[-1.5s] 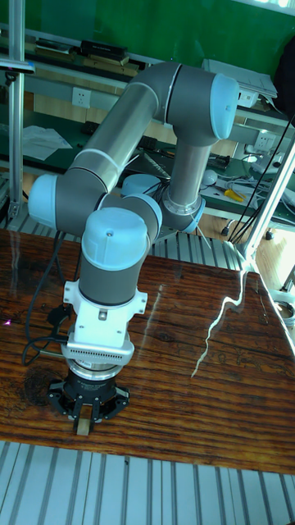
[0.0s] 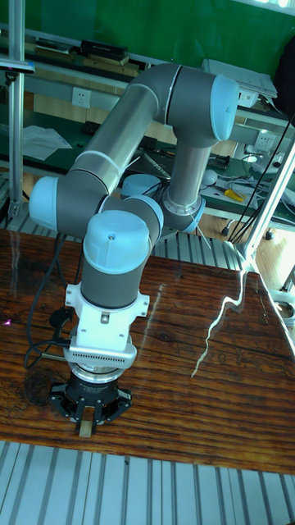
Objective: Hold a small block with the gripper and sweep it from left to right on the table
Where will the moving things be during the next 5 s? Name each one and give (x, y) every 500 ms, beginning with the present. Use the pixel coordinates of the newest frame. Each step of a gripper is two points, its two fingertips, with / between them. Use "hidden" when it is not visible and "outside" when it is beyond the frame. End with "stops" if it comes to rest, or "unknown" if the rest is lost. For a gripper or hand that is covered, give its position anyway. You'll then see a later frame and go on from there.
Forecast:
small wooden block: (86, 429) (86, 429) (86, 429) (87, 430) (87, 430) (88, 430) (89, 431) (90, 431) (91, 432) (94, 432) (97, 433)
black two-finger gripper: (78, 430)/(93, 432) (79, 430)/(93, 432) (79, 431)/(93, 433) (79, 431)/(94, 433) (80, 431)/(94, 433) (81, 431)/(95, 433) (82, 432)/(96, 433) (83, 432)/(97, 434) (84, 432)/(98, 434) (86, 433)/(101, 435) (90, 434)/(104, 436)

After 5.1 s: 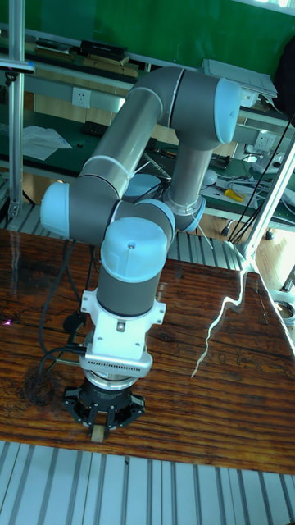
small wooden block: (98, 433) (101, 433) (105, 434) (109, 434) (108, 434) (108, 434) (108, 434) (109, 433) (109, 433) (110, 433) (112, 433)
black two-finger gripper: (91, 434)/(105, 436) (94, 434)/(109, 436) (98, 434)/(112, 437) (101, 434)/(116, 437) (101, 434)/(115, 437) (101, 434)/(115, 437) (101, 434)/(115, 437) (102, 434)/(116, 436) (102, 433)/(116, 436) (103, 434)/(118, 436) (105, 434)/(119, 436)

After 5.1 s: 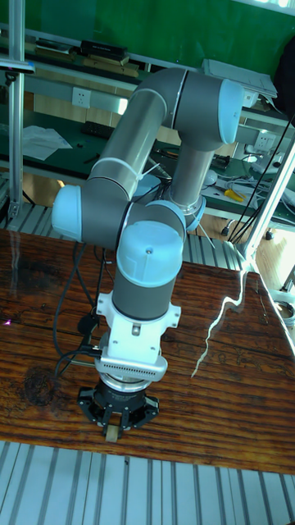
small wooden block: (112, 433) (113, 433) (115, 434) (117, 434) (119, 434) (123, 433) (125, 433) (127, 432) (129, 432) (129, 435) (130, 436)
black two-finger gripper: (105, 434)/(119, 436) (106, 434)/(121, 436) (108, 434)/(122, 436) (109, 434)/(124, 436) (112, 434)/(126, 436) (116, 433)/(130, 436) (118, 433)/(133, 435) (120, 433)/(134, 435) (122, 433)/(136, 435) (121, 435)/(136, 438) (123, 436)/(137, 439)

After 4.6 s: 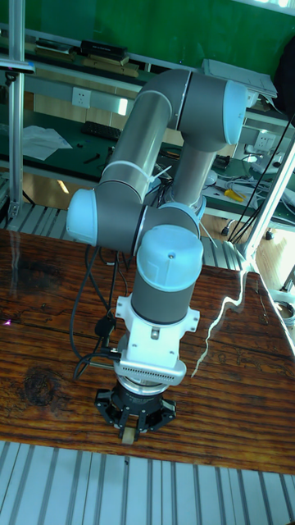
small wooden block: (129, 436) (130, 436) (132, 435) (133, 436) (134, 436) (135, 436) (138, 435) (139, 435) (140, 435) stops
black two-finger gripper: (121, 436)/(136, 439) (123, 436)/(137, 439) (125, 436)/(139, 438) (126, 436)/(140, 438) (127, 436)/(141, 439) (128, 436)/(142, 439) (130, 436)/(144, 438) (132, 435)/(146, 438) (133, 435)/(147, 438) stops

